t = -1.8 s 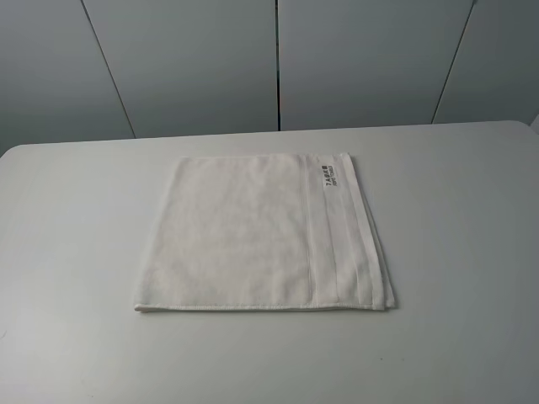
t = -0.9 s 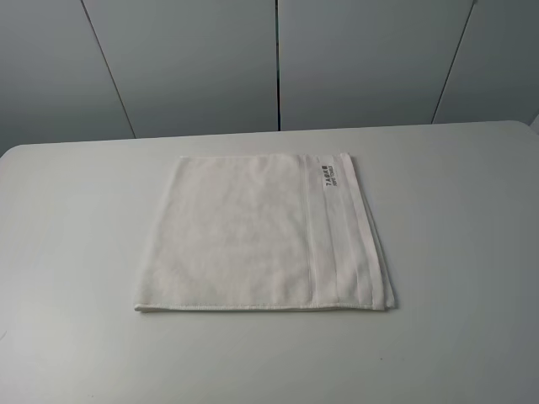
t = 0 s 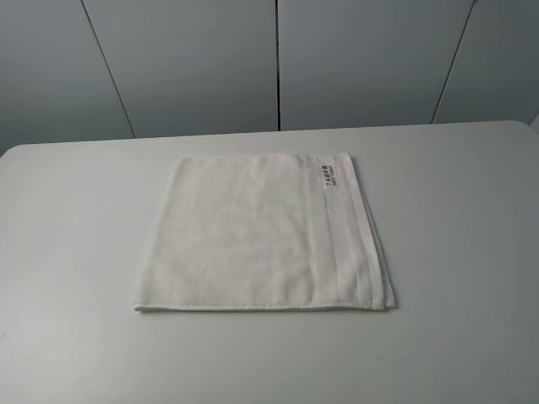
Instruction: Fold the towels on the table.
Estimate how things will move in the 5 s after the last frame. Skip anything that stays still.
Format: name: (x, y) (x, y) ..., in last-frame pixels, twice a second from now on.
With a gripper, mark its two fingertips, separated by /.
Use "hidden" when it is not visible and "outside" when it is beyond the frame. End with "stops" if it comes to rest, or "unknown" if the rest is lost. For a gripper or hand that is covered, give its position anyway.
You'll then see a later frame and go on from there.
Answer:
left gripper: outside outside outside outside outside outside (123, 288)/(126, 238) (130, 302)/(137, 253) (143, 313)/(151, 265) (147, 312)/(155, 265) (149, 311)/(157, 264)
right gripper: outside outside outside (492, 151)/(505, 126) (469, 186)/(477, 151) (427, 246)/(426, 196) (386, 307)/(375, 241) (385, 320)/(374, 253) (380, 330)/(368, 263) (377, 332)/(366, 268) (377, 326)/(367, 269)

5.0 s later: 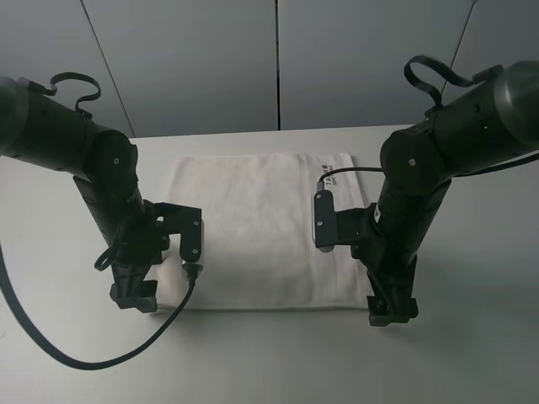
white towel: (264, 233) (264, 233) (265, 233) (266, 234) (267, 233) (266, 234) (267, 234) (270, 236) (273, 232) (275, 218) (276, 207)
left gripper: (149, 311)/(157, 264) (151, 310)/(157, 264) (152, 310)/(158, 264) (153, 307)/(158, 267) (154, 294)/(157, 279) (153, 290)/(156, 285) (151, 281)/(153, 276) (154, 271)/(156, 266) (164, 253)/(166, 247) (164, 221)/(165, 215) (153, 192)/(153, 187)
right gripper: (377, 325)/(367, 269) (378, 327)/(367, 275) (373, 314)/(366, 283) (366, 295)/(365, 290) (365, 295)/(363, 290) (363, 296)/(361, 291) (365, 298)/(364, 291) (371, 299)/(370, 291) (376, 281)/(375, 273) (377, 239)/(376, 232) (380, 206)/(379, 200)

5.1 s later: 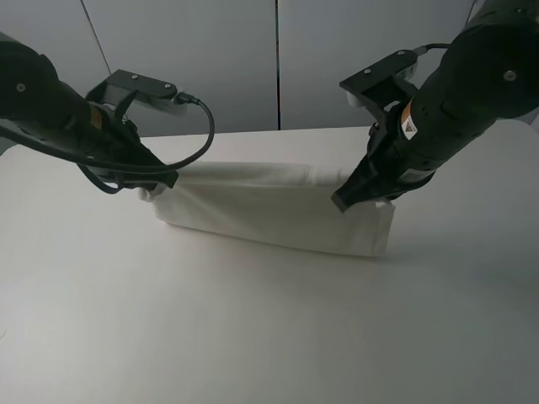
white towel: (276, 205) (286, 202) (292, 204) (299, 211) stops
left gripper: (152, 188)/(152, 183) (151, 181)/(151, 176) (153, 173)/(153, 170) (155, 176)/(164, 148) (155, 178)/(166, 143) (125, 156)/(167, 153) (136, 162)/(180, 161) (150, 176)/(191, 175) (157, 189)/(196, 189) (157, 197)/(195, 197) (156, 202)/(194, 202)
right gripper: (381, 200)/(379, 194) (385, 189)/(383, 183) (380, 191)/(378, 186) (361, 191)/(416, 173) (358, 191)/(432, 170) (359, 197)/(427, 184) (361, 189)/(429, 189) (357, 205)/(423, 210) (350, 220)/(414, 224) (350, 216)/(411, 220) (348, 221)/(408, 225)

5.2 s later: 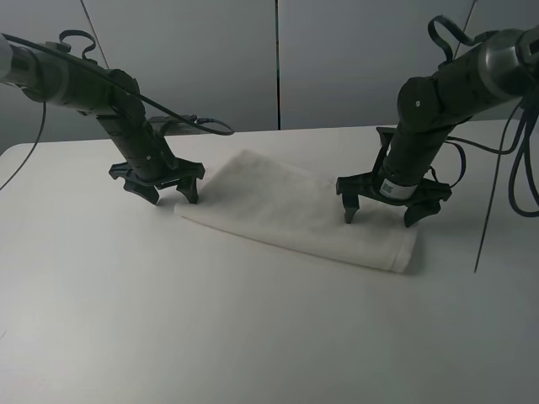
white towel: (301, 213) (301, 213) (297, 212) (295, 212) (294, 212) (282, 202) (264, 187) (246, 176) (231, 172) (223, 170) (220, 169)
left gripper: (156, 204)/(194, 203) (156, 204)/(194, 203) (156, 204)/(194, 203) (156, 204)/(194, 203) (156, 204)/(194, 204) (156, 204)/(193, 204) (155, 204)/(193, 204) (155, 205)/(193, 205) (155, 205)/(192, 205) (144, 200)/(183, 203) (110, 186)/(150, 194)
right gripper: (348, 223)/(407, 226) (347, 223)/(405, 226) (351, 224)/(392, 224) (353, 224)/(381, 222) (352, 224)/(373, 221) (326, 197)/(343, 193) (289, 158)/(303, 154) (254, 131)/(267, 127) (222, 127)/(236, 125) (208, 123)/(223, 121) (210, 122)/(224, 120)

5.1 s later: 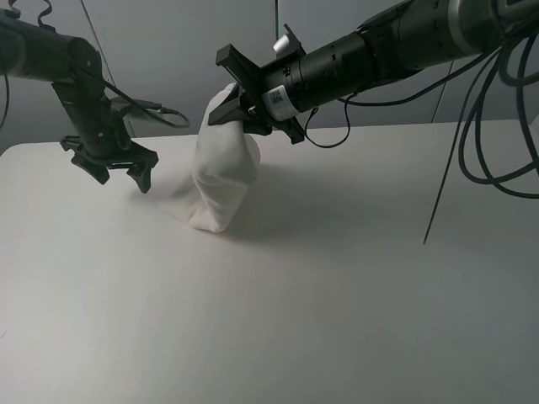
white towel: (219, 169) (218, 166) (214, 177) (207, 198) (200, 205) stops
left gripper: (104, 183)/(145, 193) (77, 180)/(119, 186) (76, 181)/(117, 185) (70, 167)/(112, 172) (56, 135)/(100, 142) outside outside outside outside outside outside
right gripper: (210, 122)/(224, 120) (215, 118)/(229, 118) (200, 101)/(228, 118) (190, 88)/(242, 117) (221, 109)/(279, 108) (323, 114)/(379, 112) (425, 118)/(478, 117) outside outside outside outside

